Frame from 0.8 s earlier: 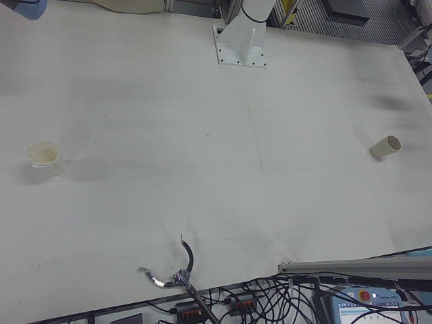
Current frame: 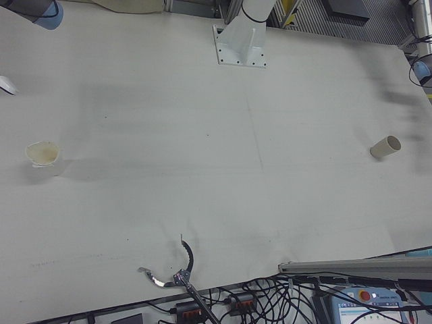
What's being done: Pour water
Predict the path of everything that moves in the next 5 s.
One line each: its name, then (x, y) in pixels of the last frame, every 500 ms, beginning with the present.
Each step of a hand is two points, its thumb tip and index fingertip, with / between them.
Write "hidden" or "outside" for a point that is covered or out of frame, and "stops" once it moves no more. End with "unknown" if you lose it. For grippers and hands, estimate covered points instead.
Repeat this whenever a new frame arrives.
beige cylindrical cup: (385, 147) (385, 147) (385, 147) (385, 147) (385, 147) (386, 147) (386, 148) (387, 149) (392, 145) (395, 142) (397, 140)
left robot hand: (16, 93)/(0, 138) (28, 99)/(0, 145) (36, 103)/(0, 149) (37, 103)/(0, 149) (38, 104)/(0, 150) (38, 104)/(0, 150) (37, 104)/(0, 150) (36, 103)/(0, 150) outside outside outside
right robot hand: outside outside (405, 118)/(425, 160) (396, 122)/(414, 165) (386, 126)/(402, 169) (380, 130)/(395, 169) (378, 134)/(394, 161) (376, 138)/(393, 154) (381, 135)/(399, 150) (385, 133)/(404, 147) (388, 130)/(407, 145)

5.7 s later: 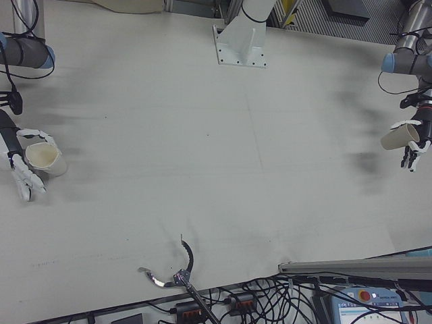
white cup with spout: (46, 159) (54, 160) (65, 163) (107, 163) (202, 130) (298, 98) (279, 101) (250, 106) (176, 111) (30, 115) hidden
beige cylindrical cup: (400, 137) (398, 138) (392, 139) (356, 144) (332, 144) (307, 143) (316, 139) (329, 135) (355, 135) (404, 142) (410, 143)
left robot hand: (56, 146)/(45, 191) (62, 146)/(61, 183) (70, 146)/(81, 178) (111, 144)/(128, 185) (207, 113)/(224, 149) (302, 83)/(321, 113) (281, 86)/(308, 120) (251, 92)/(286, 130) (182, 95)/(211, 134) (49, 94)/(51, 129) outside
right robot hand: (391, 128)/(410, 142) (390, 128)/(409, 143) (383, 130)/(401, 145) (348, 133)/(364, 151) (325, 131)/(338, 153) (302, 130)/(312, 154) (310, 126)/(321, 148) (320, 122)/(334, 142) (345, 123)/(362, 141) (394, 132)/(415, 148) (400, 134)/(420, 149)

